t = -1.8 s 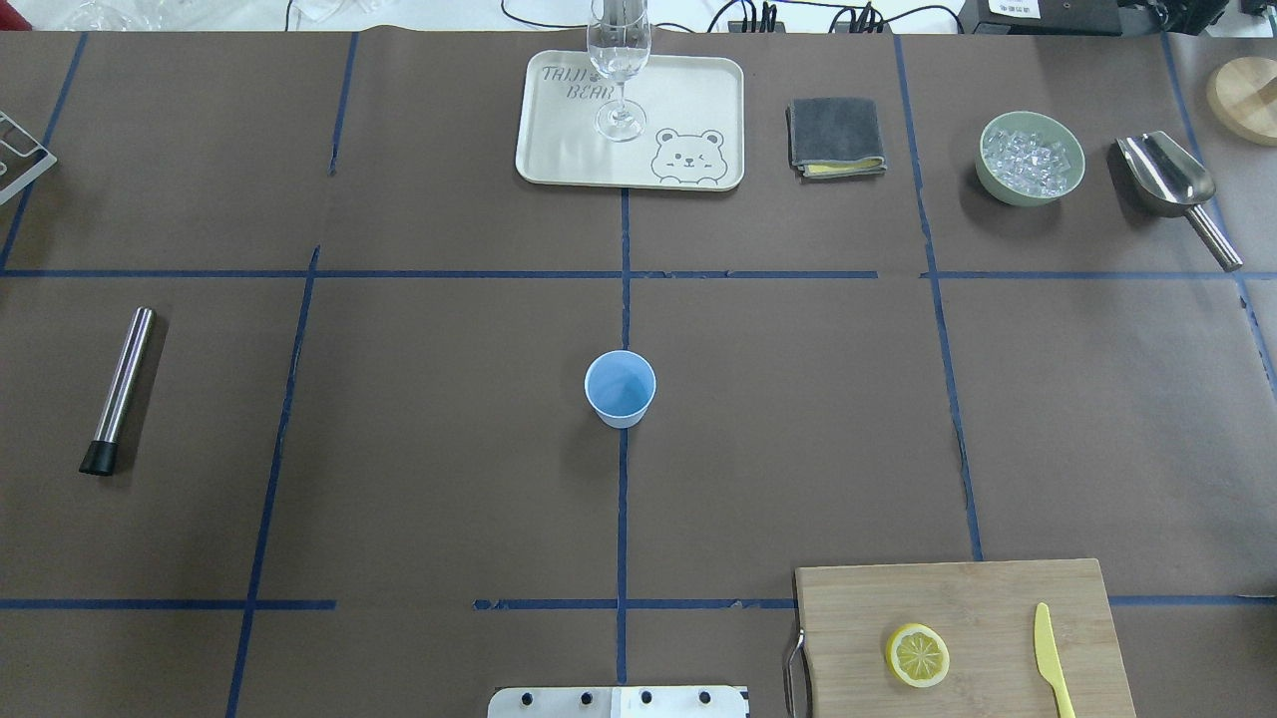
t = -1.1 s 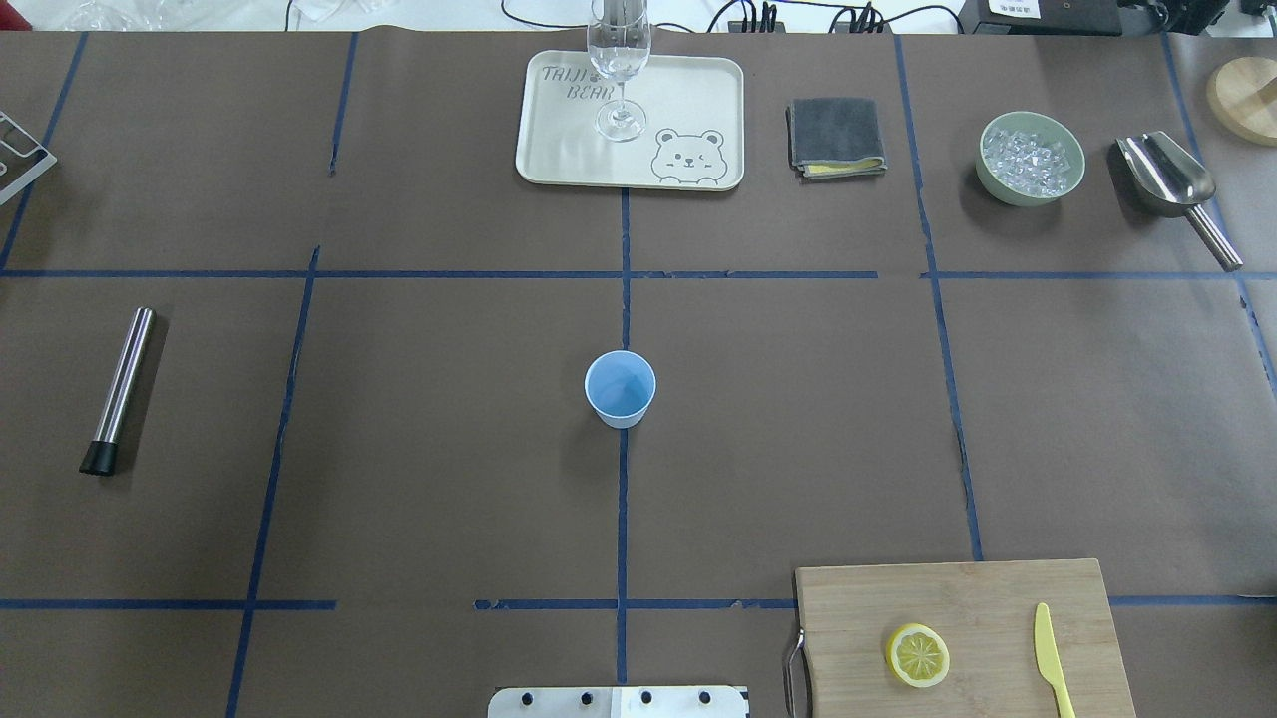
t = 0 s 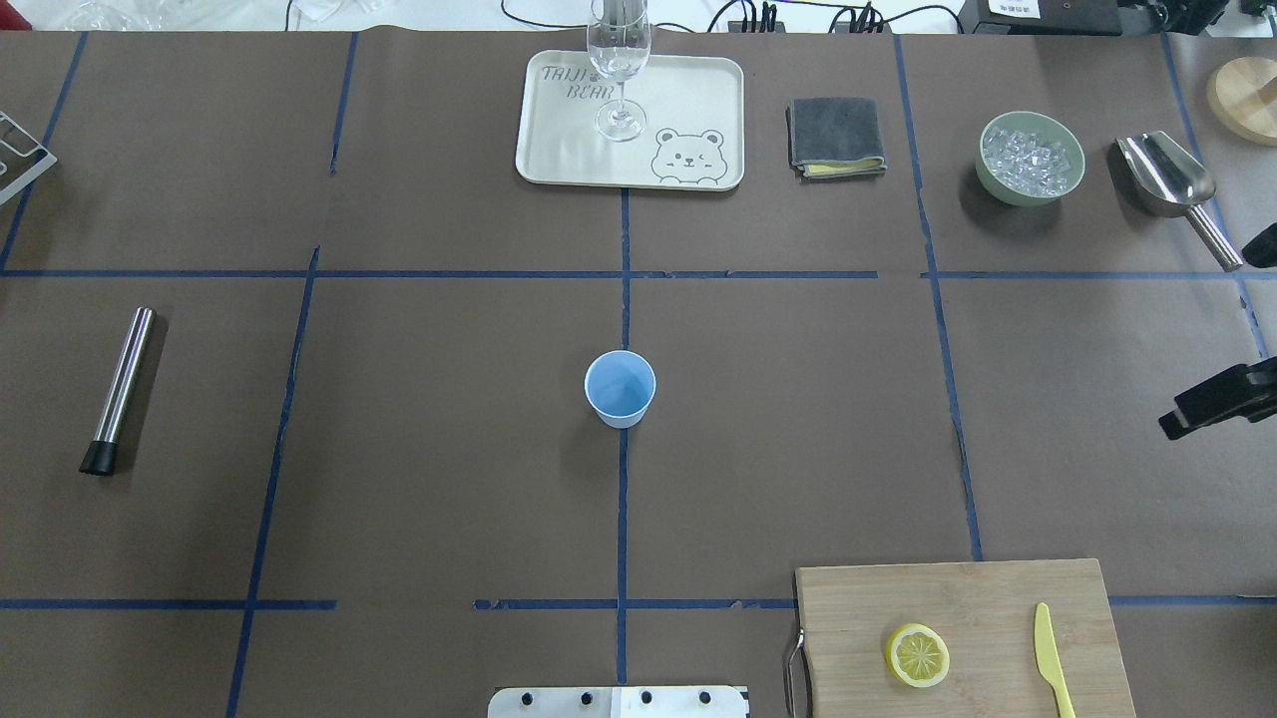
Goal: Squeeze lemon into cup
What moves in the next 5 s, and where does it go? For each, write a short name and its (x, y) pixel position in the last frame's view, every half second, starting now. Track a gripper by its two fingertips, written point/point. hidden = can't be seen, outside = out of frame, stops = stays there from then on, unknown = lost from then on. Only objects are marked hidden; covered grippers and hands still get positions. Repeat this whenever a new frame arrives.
robot's right gripper: (1159, 435)/(1234, 419) (968, 559)/(1051, 545) (880, 641)/(965, 634) (879, 649)/(961, 642) (883, 648)/(964, 646) (886, 651)/(965, 649) (887, 659)/(962, 656) (889, 665)/(953, 662) (889, 666)/(943, 663) (894, 664)/(937, 662) (909, 663)/(953, 662)

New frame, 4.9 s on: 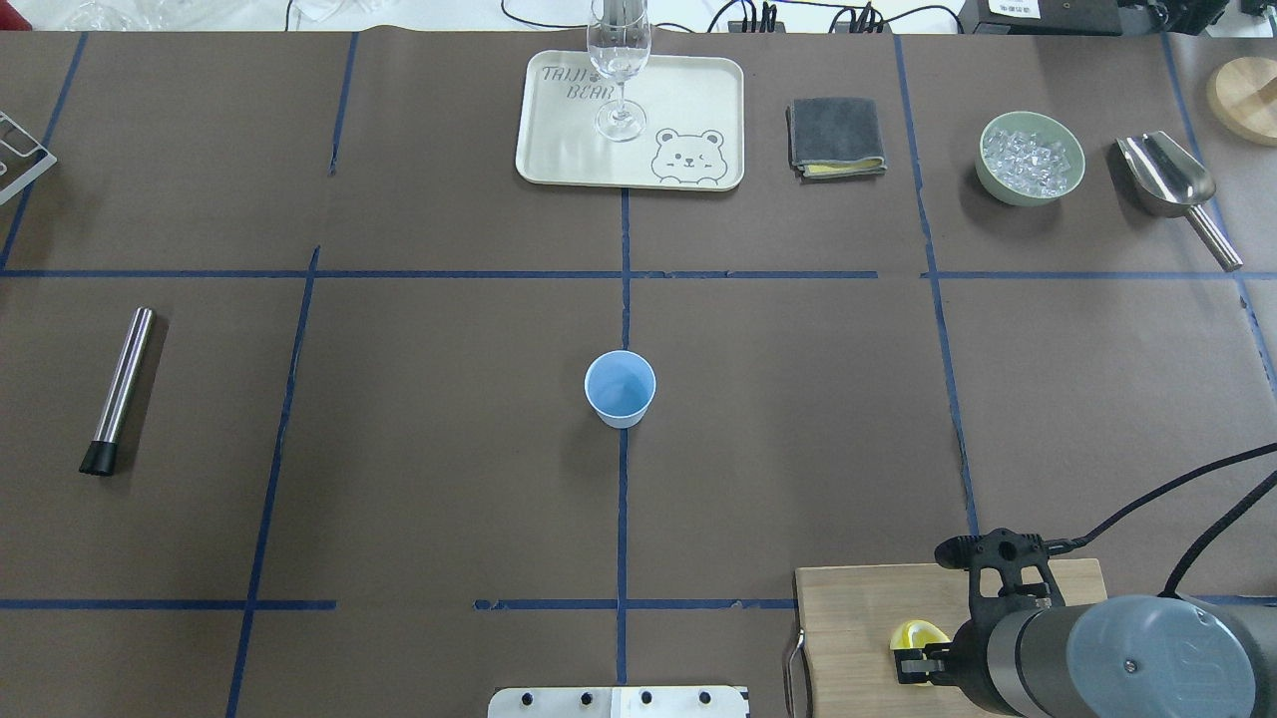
lemon slice: (920, 652) (923, 649) (923, 636) (869, 591) (752, 489) (694, 439) (655, 407) (616, 374) (620, 395) stops
robot's left gripper: outside outside outside outside outside outside outside outside outside outside outside/(16, 319)
robot's right gripper: (906, 663)/(950, 662) (912, 663)/(957, 662) (906, 651)/(951, 650) (847, 604)/(895, 606) (732, 497)/(779, 504) (632, 399)/(676, 412) (599, 371)/(643, 386) (593, 368)/(638, 384) (583, 363)/(656, 389) (657, 324)/(733, 355) (887, 295)/(964, 314)

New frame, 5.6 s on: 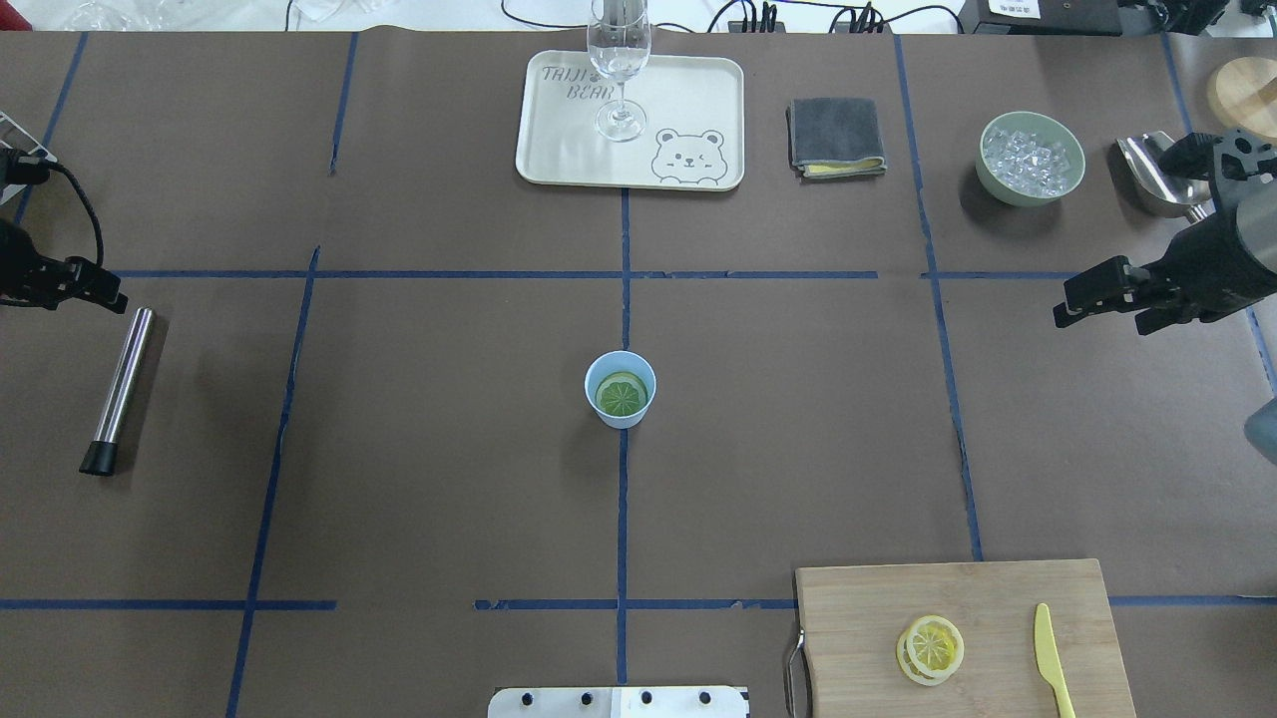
steel muddler with black tip: (120, 393) (120, 393) (120, 393) (116, 391) (175, 359) (376, 341) (517, 334) (604, 330) (631, 324) stops
robot's left gripper: (56, 310)/(119, 313) (104, 343)/(164, 345) (120, 354)/(163, 357) (133, 347)/(154, 349) (185, 305)/(205, 312) (415, 284)/(433, 297) (584, 261)/(603, 279) (638, 276)/(663, 292) (636, 280)/(662, 293) (630, 272)/(656, 284) (624, 284)/(650, 296)
robot's right gripper: (1057, 320)/(1134, 326) (1067, 326)/(1144, 332) (1067, 327)/(1145, 334) (1067, 329)/(1144, 335) (1077, 321)/(1153, 330) (1082, 320)/(1158, 329) (1092, 318)/(1169, 329) stops

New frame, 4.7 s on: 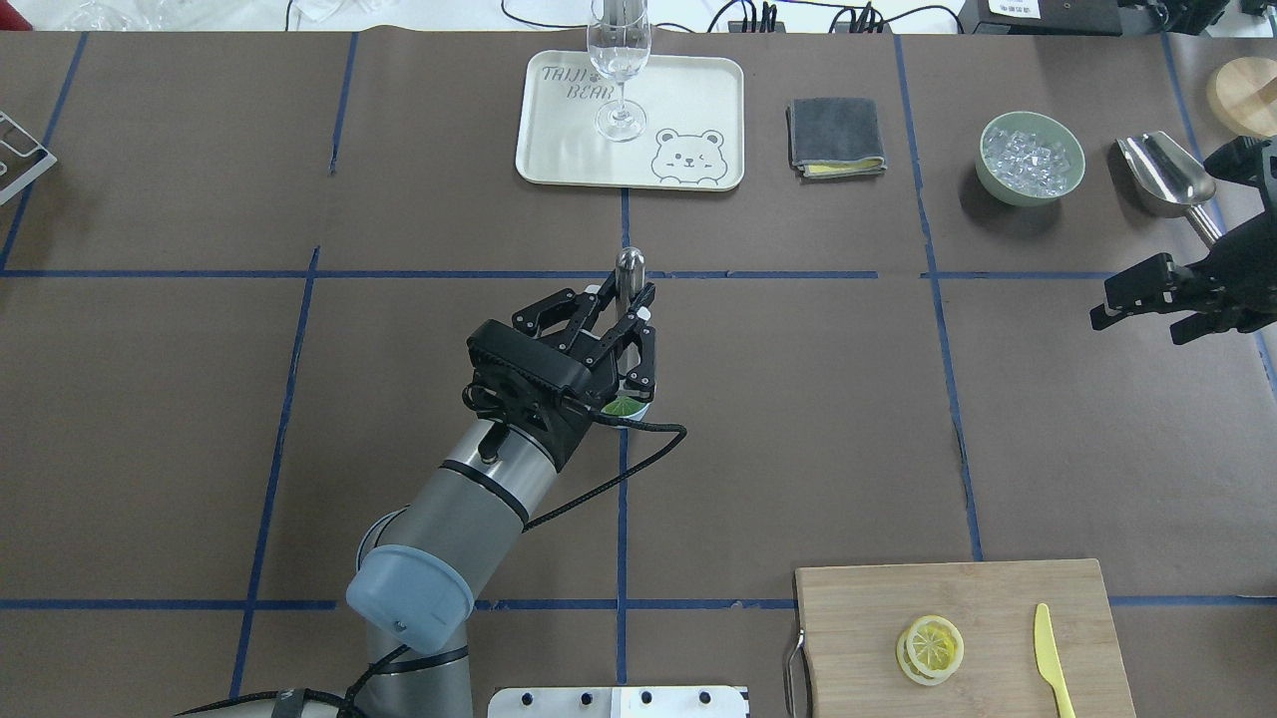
steel muddler with black tip: (626, 323) (624, 335) (624, 346) (625, 353) (626, 356) (611, 337) (578, 297) (546, 257) (395, 222) (250, 218) (158, 280)
robot's left gripper: (628, 275)/(655, 287) (621, 290)/(647, 302) (621, 310)/(645, 322) (623, 318)/(647, 330) (623, 322)/(647, 334) (630, 315)/(655, 327) (653, 256)/(682, 273) (548, 197)/(576, 213) (410, 172)/(433, 190) (253, 173)/(275, 193) (115, 245)/(137, 260)
robot's right gripper: (1095, 323)/(1171, 336) (1094, 323)/(1170, 336) (1094, 323)/(1169, 336) (1093, 323)/(1169, 337) (1094, 324)/(1169, 337) (1093, 323)/(1169, 337) (1093, 323)/(1169, 336) (1092, 317)/(1167, 330) (1101, 306)/(1177, 319) (1130, 296)/(1209, 311) (1203, 295)/outside

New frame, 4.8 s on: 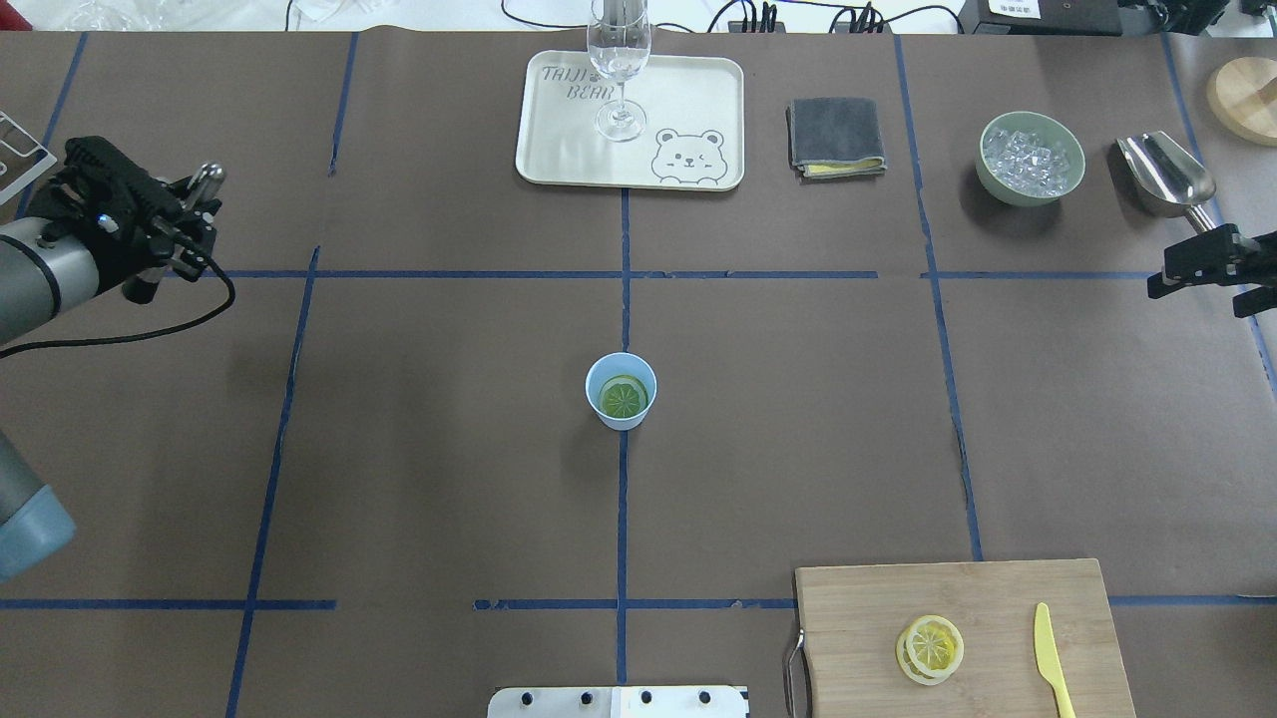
steel muddler with black tip: (172, 235) (139, 342) (140, 390) (142, 397) stops
robot's left gripper: (153, 210)/(175, 228) (119, 305)/(143, 313) (145, 352)/(168, 352) (148, 357)/(170, 358) (149, 359)/(171, 361) (147, 362)/(169, 364) (121, 346)/(186, 353) outside/(50, 276) outside outside outside
robot's right gripper: (1182, 290)/(1264, 309) (1211, 305)/outside (1212, 310)/outside (1212, 313)/outside (1214, 315)/outside (1214, 315)/outside (1213, 314)/outside (1253, 315)/outside outside stops

